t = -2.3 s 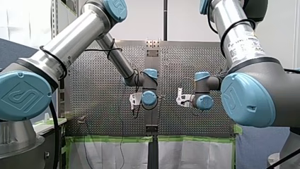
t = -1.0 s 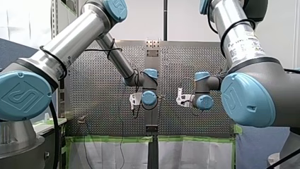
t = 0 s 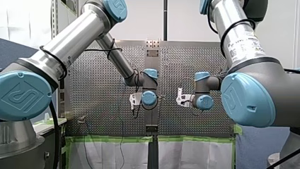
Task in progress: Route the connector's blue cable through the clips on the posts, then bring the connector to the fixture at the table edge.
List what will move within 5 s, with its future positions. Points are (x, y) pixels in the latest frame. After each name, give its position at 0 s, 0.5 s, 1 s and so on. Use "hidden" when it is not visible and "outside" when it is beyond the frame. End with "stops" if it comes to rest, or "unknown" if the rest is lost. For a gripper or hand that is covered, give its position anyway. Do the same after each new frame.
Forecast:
robot's left gripper: (151, 97) (151, 97) (151, 97) (150, 101) (149, 109) (149, 109) (150, 107) (151, 91) (145, 92) (147, 92) (148, 93)
robot's right gripper: (188, 100) (188, 100) (188, 100) (189, 100) (189, 100) (185, 106) (185, 107) (185, 94) stops

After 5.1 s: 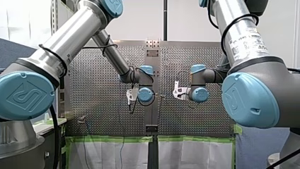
robot's left gripper: (148, 93) (150, 96) (150, 99) (153, 103) (152, 102) (154, 98) (153, 95) stops
robot's right gripper: (185, 93) (188, 95) (191, 101) (194, 99) (195, 98) (195, 98) (195, 98) (195, 98) (195, 97) (197, 96) (198, 95)

